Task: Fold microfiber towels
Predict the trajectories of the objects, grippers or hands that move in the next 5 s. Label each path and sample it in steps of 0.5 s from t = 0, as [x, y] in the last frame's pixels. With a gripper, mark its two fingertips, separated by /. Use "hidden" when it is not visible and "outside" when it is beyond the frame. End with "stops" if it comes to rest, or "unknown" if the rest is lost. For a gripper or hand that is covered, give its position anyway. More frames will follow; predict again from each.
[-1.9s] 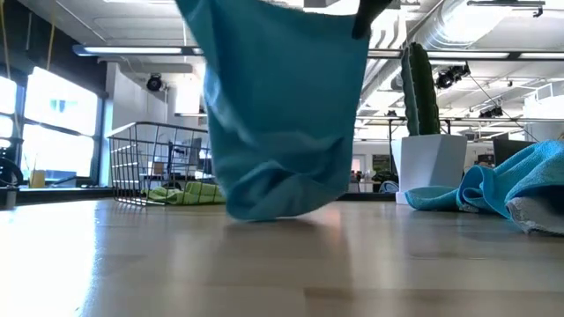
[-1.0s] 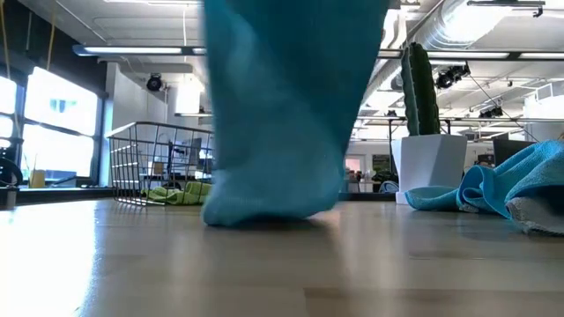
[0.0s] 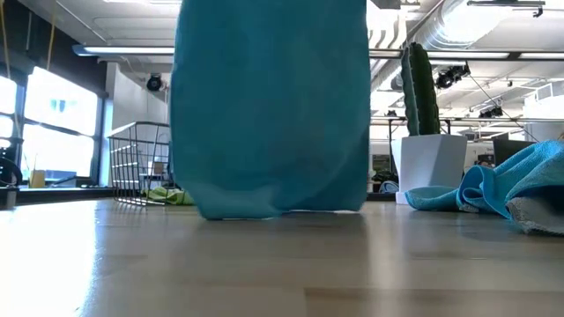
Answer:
blue microfiber towel: [271, 102] [290, 106] [288, 98] [274, 103] [279, 123] [282, 163] [300, 189] [307, 204] [305, 208] [299, 205] [291, 206]
robot's left gripper: outside [214, 14]/[214, 14] [224, 0]/[224, 0] outside outside [92, 99]/[92, 99] [163, 116]/[163, 116] [189, 164]/[189, 164] [177, 163]/[177, 163] [207, 162]/[207, 162] [202, 175]/[201, 175]
robot's right gripper: outside outside outside outside outside [475, 87]/[475, 87] [465, 161]/[465, 161] [445, 205]/[445, 205] [415, 179]/[415, 179] [403, 190]/[403, 190] [396, 190]/[395, 190]

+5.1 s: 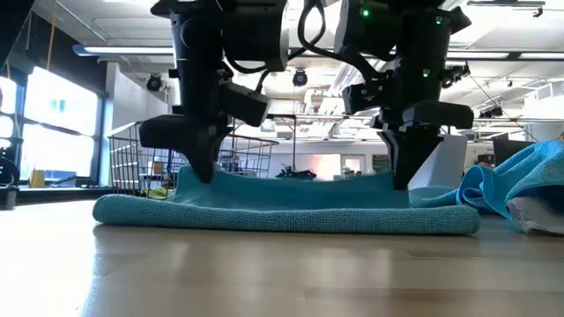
blue microfiber towel: [289, 207] [289, 212] [285, 213] [280, 213] [273, 213] [261, 214] [248, 215] [232, 216] [229, 217] [239, 217] [242, 218]
robot's left gripper: [205, 175]/[204, 176] [218, 161]/[211, 172] [205, 196]/[185, 201] [172, 227]/[158, 233] [150, 209]/[138, 216] [148, 143]/[141, 145] [134, 198]/[130, 200] [99, 208]/[94, 207] [111, 200]/[107, 199] [128, 221]/[125, 220] [128, 220]/[125, 219]
robot's right gripper: [397, 191]/[395, 190] [404, 185]/[397, 181] [391, 175]/[383, 174] [391, 169]/[391, 168] [394, 168]/[403, 169] [438, 168]/[446, 164] [417, 201]/[426, 203] [399, 207]/[409, 217] [372, 195]/[394, 215] [358, 209]/[381, 230] [362, 214]/[371, 222]

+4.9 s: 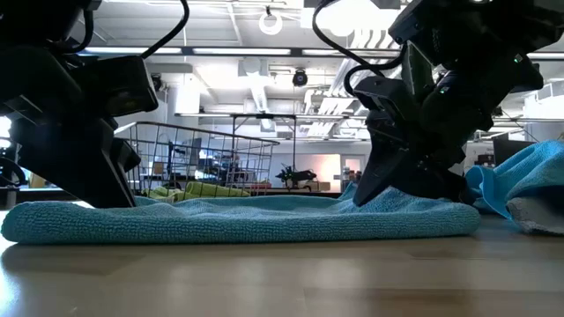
blue microfiber towel: [242, 217] [242, 220] [383, 211] [370, 192] [335, 192] [304, 201] [278, 201] [270, 204] [267, 207] [267, 208] [268, 199]
robot's left gripper: [128, 221]/[124, 220] [111, 211]/[104, 209] [54, 164]/[38, 156] outside [50, 176]/[33, 172] [129, 172]/[121, 172] [159, 210]/[155, 212] [169, 217]/[165, 219] [144, 212]/[138, 215] [97, 218]/[87, 220] [90, 217]/[81, 216]
robot's right gripper: [357, 209]/[371, 223] [375, 223]/[375, 224] [432, 193]/[432, 193] [378, 144]/[378, 144] [308, 149]/[308, 149] [280, 175]/[283, 175] [254, 168]/[264, 170] [218, 154]/[244, 165] [264, 116]/[283, 122] [352, 146]/[358, 139] [326, 187]/[332, 181]

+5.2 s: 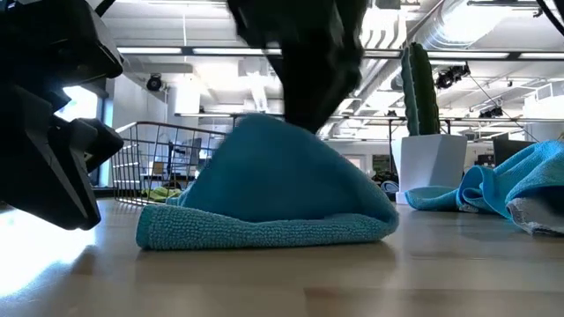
blue microfiber towel: [269, 194] [269, 217] [266, 216] [244, 219] [203, 231] [203, 231] [203, 231] [203, 231] [203, 230] [207, 229] [206, 219]
robot's left gripper: [93, 216]/[84, 216] [129, 192]/[122, 190] [230, 154]/[231, 155] [191, 207]/[189, 209] [167, 154]/[159, 154] [35, 77]/outside [15, 60]/outside outside outside outside outside
robot's right gripper: [286, 148]/[297, 148] [270, 122]/[284, 126] [251, 133]/[266, 130] [250, 134]/[266, 131] [295, 152]/[299, 148] [306, 149]/[306, 145] [192, 117]/[207, 120] [170, 187]/[195, 161] [177, 262]/[200, 212] [171, 283]/[198, 242] [176, 265]/[195, 242]

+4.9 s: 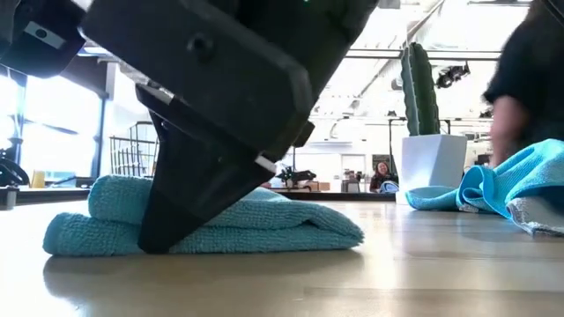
blue microfiber towel: [201, 220] [237, 213] [221, 144] [185, 113] [171, 92] [193, 101] [183, 118] [172, 138] [177, 150] [183, 161] [188, 173]
robot's right gripper: [173, 268]/[196, 242] [204, 236]/[205, 234] [225, 85]/[225, 85] [182, 55]/[182, 55] [195, 60]/[195, 60] [205, 76]/[205, 76] [192, 88]/[192, 88] [181, 103]/[181, 103] [175, 83]/[175, 83] [191, 131]/[191, 131] [198, 140]/[204, 144]

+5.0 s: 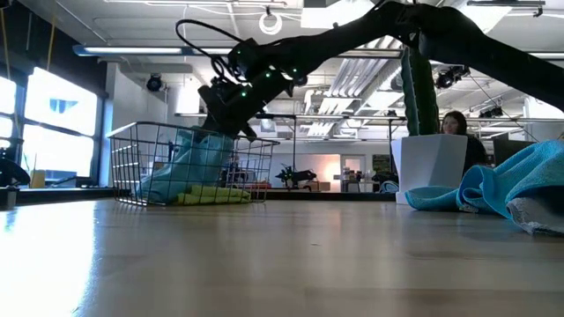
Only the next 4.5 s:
blue microfiber towel: [188, 172] [198, 187] [199, 189] [199, 189] [199, 189] [199, 189] [199, 189] hidden [199, 189] [199, 189]
yellow microfiber towel: hidden hidden hidden hidden hidden hidden hidden [309, 145] [276, 153] [282, 193]
robot's left gripper: outside outside outside outside outside outside outside outside outside [101, 62]/[63, 42]
robot's right gripper: [197, 140]/[202, 143] [218, 124]/[226, 127] [276, 108]/[279, 115] [375, 87]/[365, 98] outside outside outside outside [271, 68]/[274, 69] [325, 5]/[322, 24]

